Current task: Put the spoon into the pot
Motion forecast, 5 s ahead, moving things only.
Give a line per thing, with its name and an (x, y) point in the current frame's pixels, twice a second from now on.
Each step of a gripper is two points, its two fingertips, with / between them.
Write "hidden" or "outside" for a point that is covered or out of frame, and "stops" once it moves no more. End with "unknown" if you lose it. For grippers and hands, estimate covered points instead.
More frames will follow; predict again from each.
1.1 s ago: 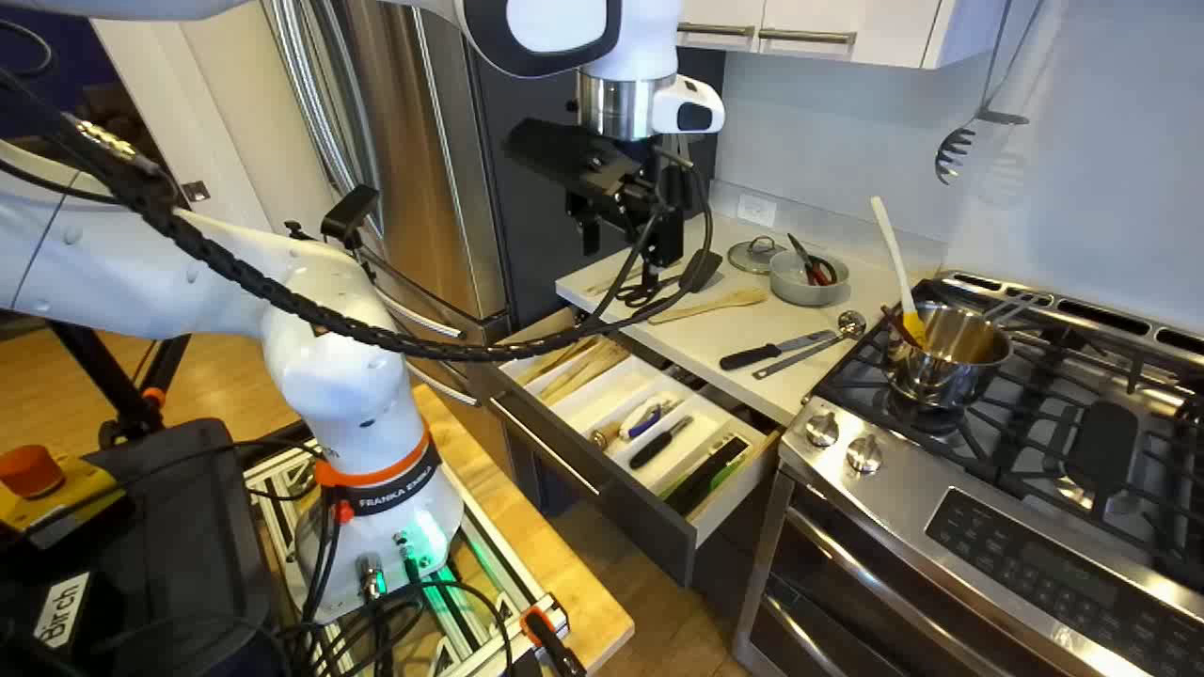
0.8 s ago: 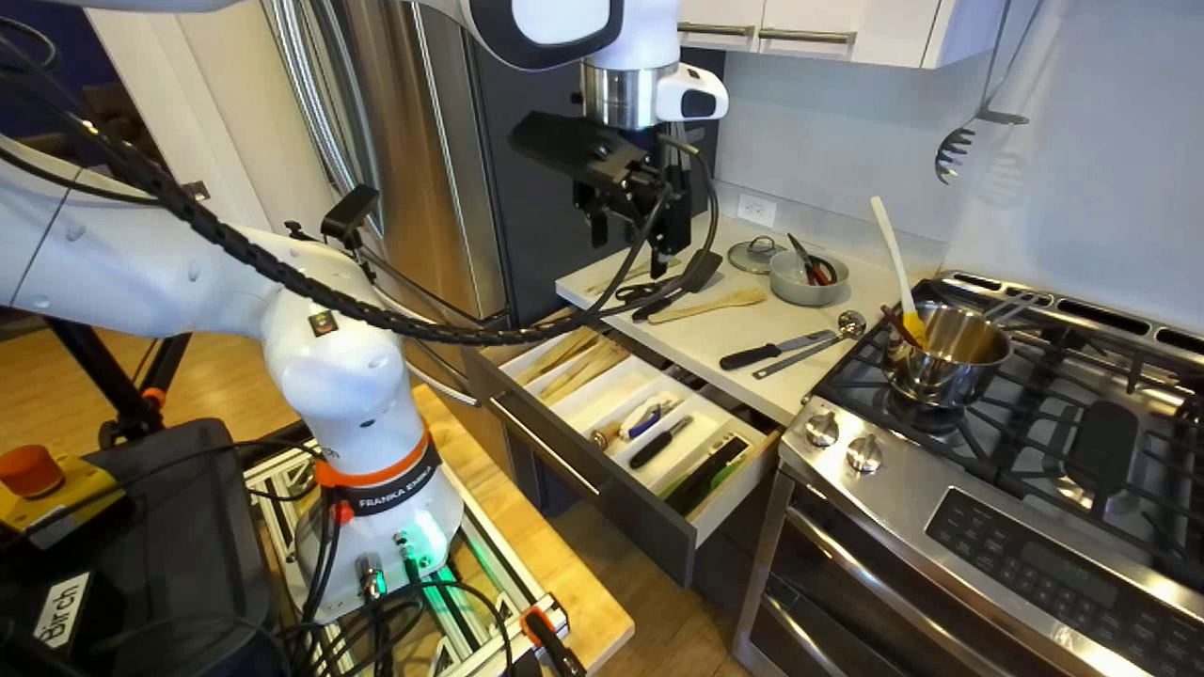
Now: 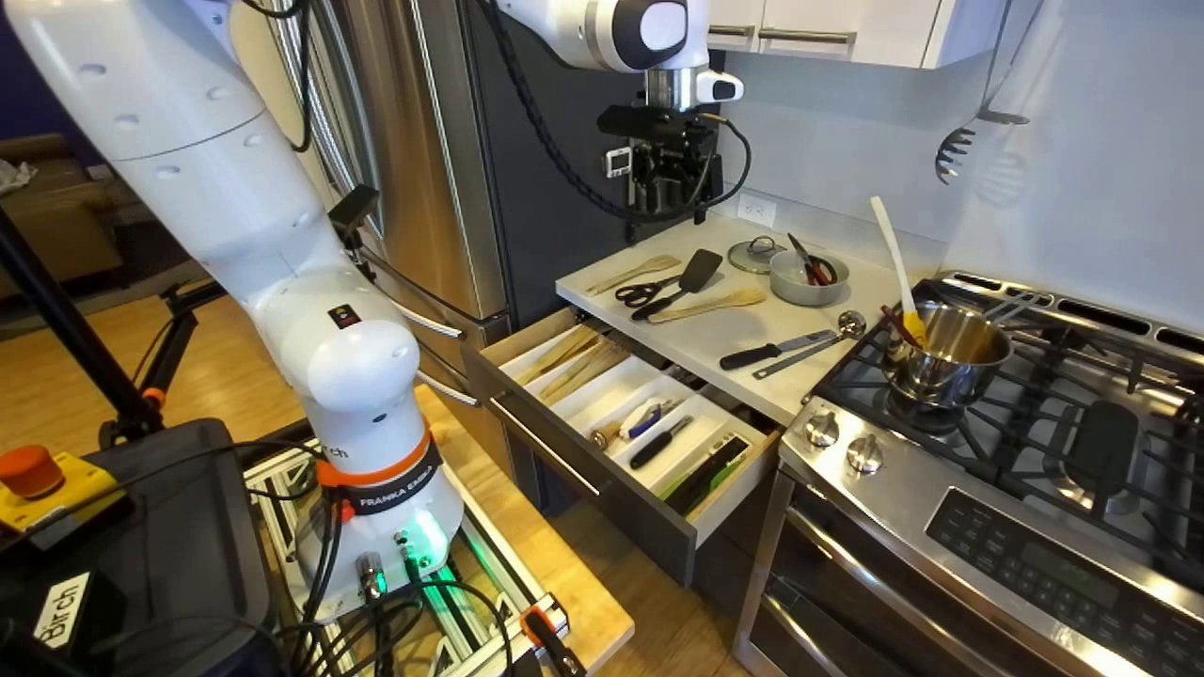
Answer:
wooden slotted spoon: (715, 303) (715, 303) (715, 303) (715, 303) (715, 303) (715, 303) (716, 295) (720, 252) (727, 215) (768, 197) (814, 227)
gripper: (701, 223)/(656, 212) (696, 272)/(659, 256) (701, 267)/(667, 250) (709, 284)/(687, 263) (711, 297)/(693, 278) (709, 313)/(699, 303) (706, 308)/(702, 303) (700, 253)/(696, 245) (706, 222)/(703, 212) (750, 201)/(750, 189) (797, 227)/(801, 213)

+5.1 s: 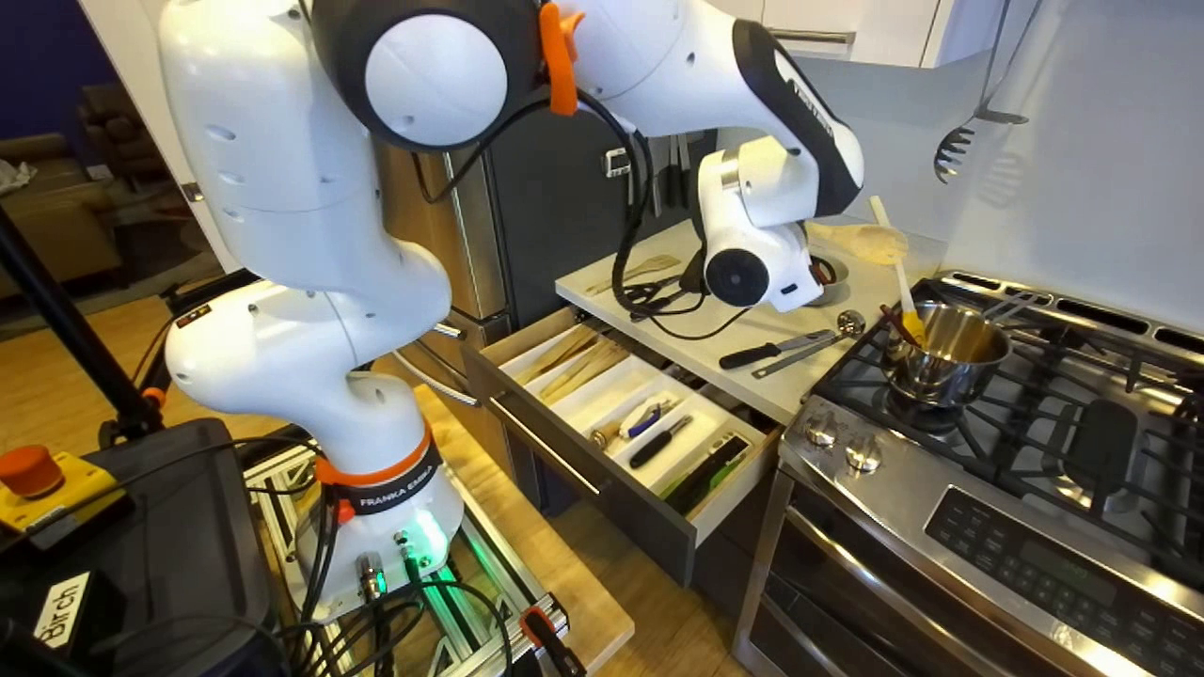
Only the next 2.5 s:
wooden slotted spoon: (820, 231) (841, 196) (876, 200) (895, 229) (915, 271) (924, 295)
gripper: (793, 235)/(797, 221) (813, 193)/(820, 181) (858, 193)/(870, 183) (885, 229)/(899, 221) (884, 247)/(912, 233) (856, 216)/(902, 174)

